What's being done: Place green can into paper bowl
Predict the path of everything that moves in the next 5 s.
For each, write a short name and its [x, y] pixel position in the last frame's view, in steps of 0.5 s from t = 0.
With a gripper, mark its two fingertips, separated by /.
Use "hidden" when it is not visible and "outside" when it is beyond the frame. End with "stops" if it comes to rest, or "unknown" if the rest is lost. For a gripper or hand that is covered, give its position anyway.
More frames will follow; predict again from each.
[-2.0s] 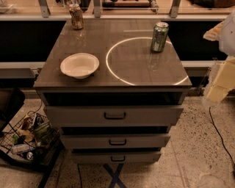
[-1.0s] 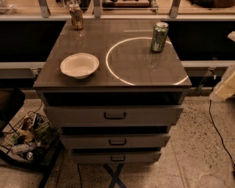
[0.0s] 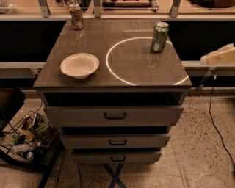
robot gripper: [201, 60]/[234, 24] [198, 54]/[234, 21] [194, 53]/[234, 23] [175, 45]/[211, 20] [163, 39]/[196, 16] [157, 36]/[190, 15] [153, 33]/[185, 14] [151, 35]/[179, 19] [149, 37]/[173, 24] [149, 35]/[165, 25] [150, 33]/[158, 26]

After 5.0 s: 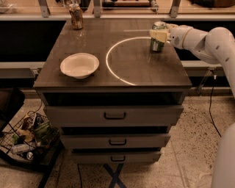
green can: [159, 36] [157, 35] [156, 28] [150, 26] [139, 32] [122, 37] [104, 40] [91, 44] [85, 46] [83, 49] [82, 51]
robot gripper: [150, 33]/[158, 26] [149, 31]/[155, 24] [148, 24]/[155, 17] [140, 22]/[149, 14] [129, 28]/[138, 19] [111, 35]/[121, 24] [92, 39]/[102, 26] [79, 43]/[88, 30] [73, 46]/[82, 33] [71, 48]/[80, 35] [71, 51]/[80, 38]

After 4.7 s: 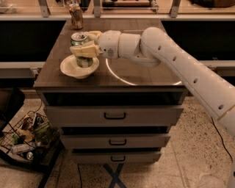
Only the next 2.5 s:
green can: [82, 50] [83, 52] [83, 55] stops
robot gripper: [70, 50]/[79, 36] [71, 52]/[80, 39] [71, 54]/[80, 41] stops

